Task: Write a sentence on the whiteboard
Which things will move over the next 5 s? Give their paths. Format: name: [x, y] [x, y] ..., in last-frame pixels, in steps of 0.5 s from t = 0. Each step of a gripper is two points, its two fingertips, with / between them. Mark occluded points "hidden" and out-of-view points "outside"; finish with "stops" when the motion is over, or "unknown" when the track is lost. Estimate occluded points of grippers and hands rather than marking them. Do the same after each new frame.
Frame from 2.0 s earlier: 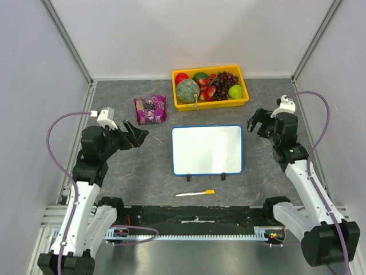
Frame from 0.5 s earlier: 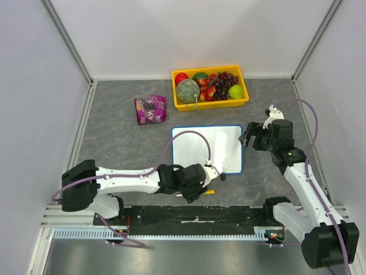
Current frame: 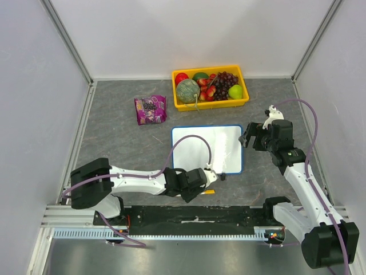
white marker with yellow cap: [195, 193] hidden hidden [187, 141] [193, 143] [195, 142] [196, 136] [195, 133] [198, 138] [200, 141] [201, 143]
robot's left gripper: [191, 191]/[194, 196] [198, 195]/[198, 195] [200, 174]/[200, 174] [185, 142]/[185, 142] [192, 147]/[192, 147] [189, 144]/[194, 153] [194, 154]/[194, 154] [191, 151]/[191, 151] [190, 155]/[190, 155] [191, 162]/[191, 162] [191, 164]/[191, 164]
robot's right gripper: [240, 138]/[258, 140] [241, 138]/[259, 140] [238, 131]/[256, 130] [214, 135]/[222, 126] [194, 139]/[196, 133] [194, 134]/[195, 133] [197, 130]/[197, 130] [196, 138]/[204, 128] [198, 146]/[198, 132] [195, 148]/[193, 140] [194, 150]/[192, 144]

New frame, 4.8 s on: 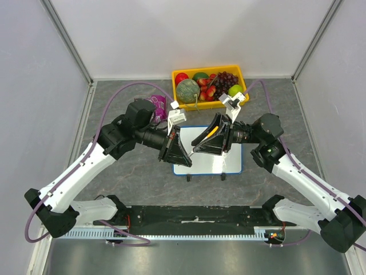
white marker with yellow cap: [201, 143] [201, 143] [201, 144] [201, 146] [201, 146] [202, 147] [214, 149] [235, 158] [236, 155] [233, 150] [233, 146]
robot's left gripper: [192, 164]/[192, 164] [191, 165]/[191, 165] [191, 167]/[191, 167] [190, 168]/[190, 168] [190, 168]/[190, 168] [190, 163]/[191, 172] [174, 163]/[183, 172] [167, 175]/[180, 177] [171, 174]/[184, 176] [182, 181]/[193, 184] [191, 177]/[191, 177]
robot's right gripper: [194, 148]/[192, 143] [194, 153]/[193, 149] [194, 152]/[193, 147] [195, 154]/[193, 149] [195, 153]/[194, 150] [195, 154]/[195, 152] [209, 150]/[210, 149] [234, 161]/[236, 160] [232, 155]/[234, 154] [228, 149]/[229, 149] [228, 145]/[230, 144]

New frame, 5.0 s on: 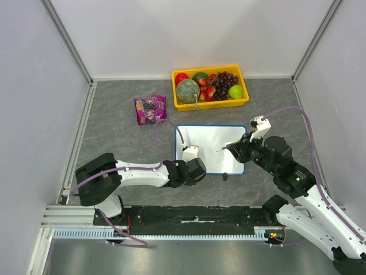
white marker with yellow cap: [233, 146] [232, 146] [233, 146] [233, 147] [233, 148] [232, 150] [230, 151] [230, 151] stops
blue-framed whiteboard: [210, 150] [207, 156] [205, 163] [204, 166] stops
robot's left gripper: [191, 178]/[191, 178] [189, 182]/[189, 182] [185, 194]/[185, 194] [177, 198]/[190, 200] [180, 190]/[198, 194] [181, 175]/[198, 179] [176, 173]/[190, 177] [177, 175]/[192, 179] [180, 176]/[194, 180] [179, 173]/[193, 178] [165, 156]/[180, 158]
robot's right gripper: [228, 145]/[230, 144] [228, 145]/[230, 145] [228, 147]/[230, 146] [228, 147]/[230, 146] [228, 148]/[230, 148] [228, 151]/[229, 150] [226, 152]/[227, 152] [225, 152]/[227, 151] [225, 153]/[227, 153] stops

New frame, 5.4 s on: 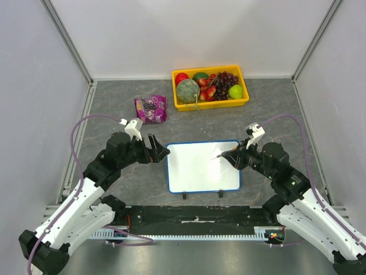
white marker with yellow cap: [227, 152] [224, 154] [216, 153] [209, 153] [201, 153] [200, 151] [199, 149] [199, 147] [200, 147] [197, 148] [195, 150]
robot's left gripper: [154, 151]/[168, 151] [161, 159]/[171, 159] [169, 160]/[176, 163] [172, 163]/[176, 166] [174, 165]/[175, 166] stops
robot's right gripper: [223, 153]/[224, 153] [220, 155]/[221, 154] [213, 154]/[214, 153] [199, 154]/[200, 153] [195, 154]/[197, 153] [196, 151]/[198, 150] [190, 151]/[192, 150] [191, 146]/[193, 145] [192, 146]/[194, 145] [189, 147]/[191, 146] [186, 150]/[188, 149]

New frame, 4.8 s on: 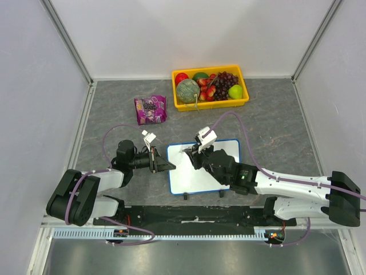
white marker with yellow cap: [195, 149] [195, 152] [198, 153] [200, 151] [200, 152] [201, 152] [203, 151] [204, 150] stops
robot's right gripper: [187, 149]/[189, 147] [186, 152]/[188, 151] [191, 153]/[192, 152] [193, 151]/[195, 150] [193, 151]/[195, 150] [193, 153]/[195, 152] [195, 154]/[197, 153] [198, 151]/[200, 150] [195, 151]/[197, 150] [197, 153]/[199, 151] [198, 151]/[200, 150]

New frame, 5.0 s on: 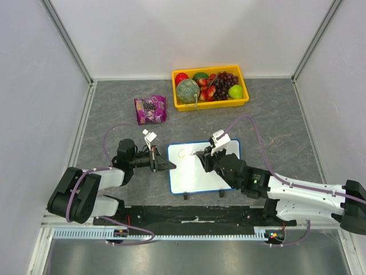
robot's right gripper: [198, 151]/[200, 150] [199, 150]/[201, 149] [200, 149]/[202, 148] [199, 150]/[201, 149] [201, 152]/[203, 151] [201, 151]/[203, 150] [200, 150]/[202, 149] [204, 146]/[206, 146] [203, 148]/[205, 148] stops

